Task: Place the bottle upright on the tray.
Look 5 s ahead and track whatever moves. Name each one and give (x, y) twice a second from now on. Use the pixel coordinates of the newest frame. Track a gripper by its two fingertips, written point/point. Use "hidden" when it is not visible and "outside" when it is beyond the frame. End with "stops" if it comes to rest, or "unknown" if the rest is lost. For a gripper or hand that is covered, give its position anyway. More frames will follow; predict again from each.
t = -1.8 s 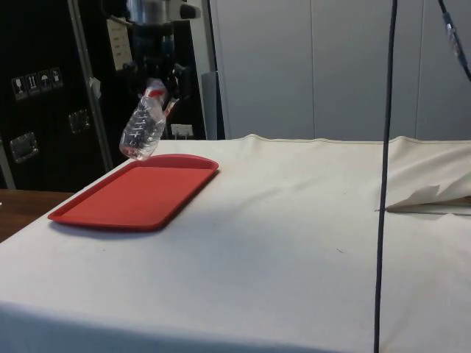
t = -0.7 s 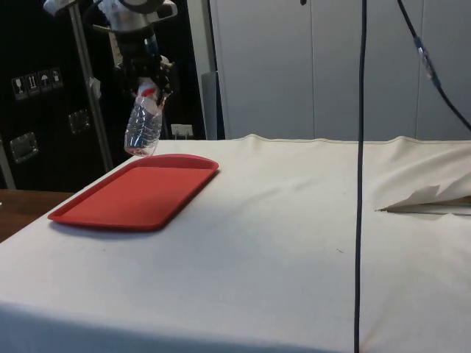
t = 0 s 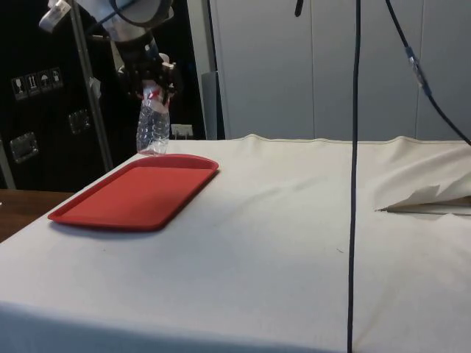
clear plastic bottle: (155, 107) (153, 108) (152, 108) (151, 111) (150, 112) (147, 116) (145, 123) (144, 132) (144, 139) (144, 143) (144, 144)
black robot gripper: (143, 96)/(165, 99) (140, 97)/(163, 101) (139, 98)/(162, 101) (136, 100)/(159, 102) (135, 101)/(158, 103) (133, 105)/(155, 106) (130, 112)/(153, 114) (130, 121)/(152, 123) (130, 129)/(153, 130) (131, 133)/(154, 134) (131, 136)/(154, 135)

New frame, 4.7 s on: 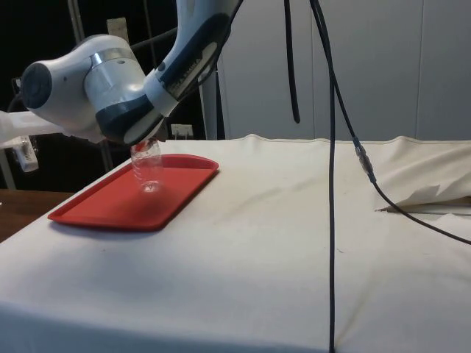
black robot gripper: (131, 135)/(155, 135) (130, 136)/(154, 136) (130, 136)/(153, 136) (128, 137)/(155, 136) (123, 137)/(159, 136) (118, 136)/(162, 136) (114, 135)/(160, 135) (110, 133)/(156, 133) (105, 128)/(152, 128) (97, 115)/(145, 115) (87, 100)/(139, 100)

